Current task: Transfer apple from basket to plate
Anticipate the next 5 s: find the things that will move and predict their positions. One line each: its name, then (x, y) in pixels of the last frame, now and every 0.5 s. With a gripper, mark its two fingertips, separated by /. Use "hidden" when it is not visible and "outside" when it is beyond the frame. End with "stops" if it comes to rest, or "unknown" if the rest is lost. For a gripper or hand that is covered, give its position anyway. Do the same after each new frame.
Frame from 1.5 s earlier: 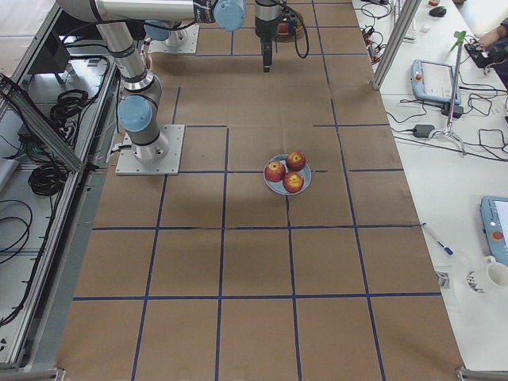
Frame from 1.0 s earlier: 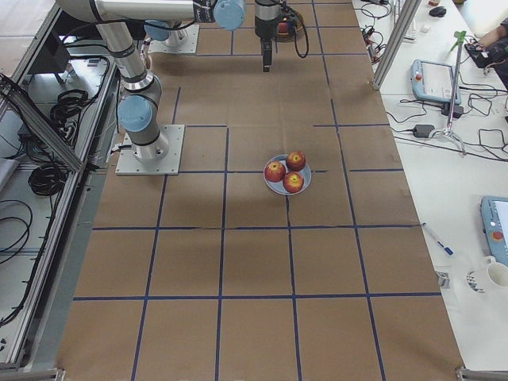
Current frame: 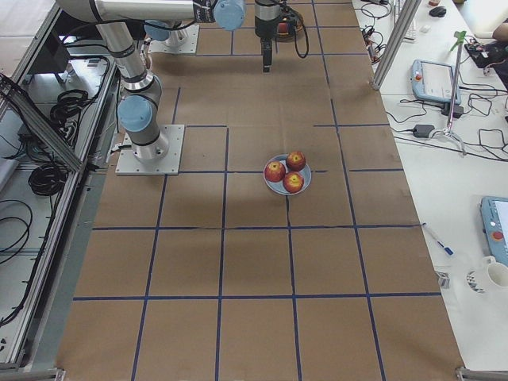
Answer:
red-yellow apple: (281, 28) (281, 28) (281, 28) (281, 28) (281, 28) (281, 28) hidden hidden hidden (279, 72) (281, 77)
robot's left gripper: outside/(283, 8) outside/(284, 9) outside/(286, 10) (285, 7)/(288, 16) (284, 16)/(286, 25) (280, 23)/(283, 32) (281, 26)/(282, 31) (289, 12)/(291, 17) (286, 39)/(285, 45) (279, 72)/(279, 79) (280, 80)/(279, 87)

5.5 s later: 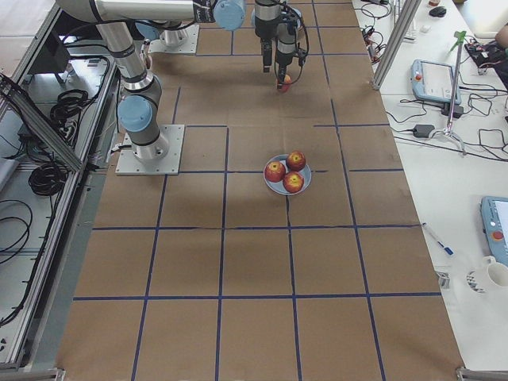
robot's left gripper: (280, 79)/(279, 88) (288, 62)/(288, 73) (296, 10)/(299, 20) outside outside outside outside outside/(275, 1) stops
robot's right gripper: (265, 57)/(266, 72) (265, 57)/(266, 72) (265, 57)/(266, 72) (266, 56)/(268, 71) (275, 52)/(276, 67) (282, 50)/(282, 63) (285, 59)/(285, 72) (285, 71)/(285, 83) (281, 78)/(282, 90) (281, 81)/(281, 92) (284, 78)/(284, 85)

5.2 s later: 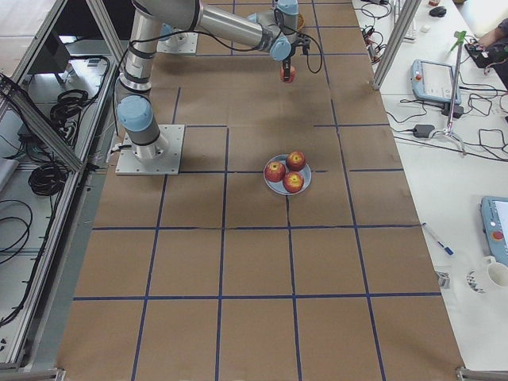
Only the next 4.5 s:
red-yellow apple: (287, 74) (293, 98) (298, 123) (293, 143) (287, 159) stops
robot's right gripper: (286, 74)/(287, 82) (295, 86)/(296, 95) (298, 121)/(300, 132) (286, 151)/(288, 163) (284, 158)/(286, 170) (285, 160)/(287, 172) (287, 156)/(289, 171) (292, 140)/(297, 158) (288, 96)/(291, 113) (274, 65)/(275, 81)

